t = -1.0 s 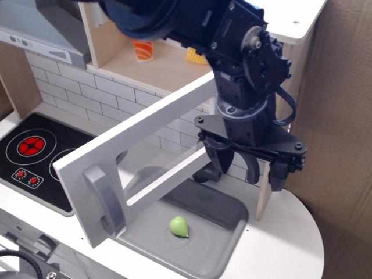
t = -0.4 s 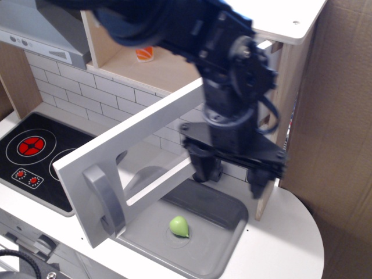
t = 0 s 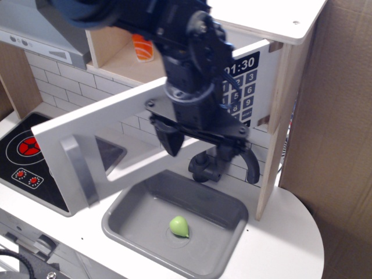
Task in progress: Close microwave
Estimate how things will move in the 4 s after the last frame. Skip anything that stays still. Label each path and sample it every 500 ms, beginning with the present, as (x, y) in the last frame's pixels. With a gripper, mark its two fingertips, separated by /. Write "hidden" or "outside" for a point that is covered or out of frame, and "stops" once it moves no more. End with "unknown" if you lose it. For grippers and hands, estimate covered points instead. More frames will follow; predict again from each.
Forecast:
white microwave door: (167, 121) (162, 99) (162, 83) (171, 72) (176, 67) (180, 63) (182, 61) stops
black robot gripper: (174, 156)/(221, 174) (150, 134)/(190, 151) (138, 117)/(173, 133) (139, 98)/(172, 115) (133, 87)/(167, 105) (138, 76)/(171, 96) (141, 73)/(174, 93) (144, 86)/(179, 107) (147, 109)/(186, 130)

